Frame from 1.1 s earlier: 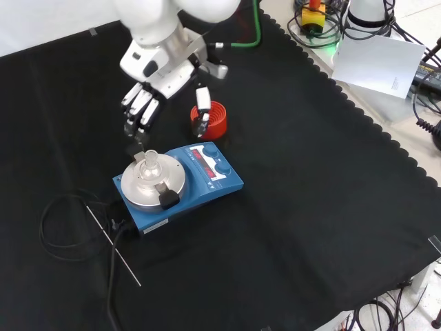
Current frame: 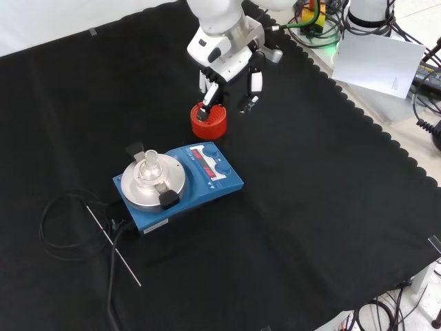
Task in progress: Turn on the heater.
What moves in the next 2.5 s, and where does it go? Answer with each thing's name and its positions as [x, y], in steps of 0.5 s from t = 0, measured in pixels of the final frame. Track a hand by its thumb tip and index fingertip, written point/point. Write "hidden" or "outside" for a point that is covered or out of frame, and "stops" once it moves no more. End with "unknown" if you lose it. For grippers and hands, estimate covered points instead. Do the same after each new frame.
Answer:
white five-fingered robot hand: [243, 110]/[201, 118] [246, 121]/[212, 135] [250, 128]/[219, 148] [251, 131]/[222, 155] [251, 132]/[223, 159] [250, 135]/[222, 162]

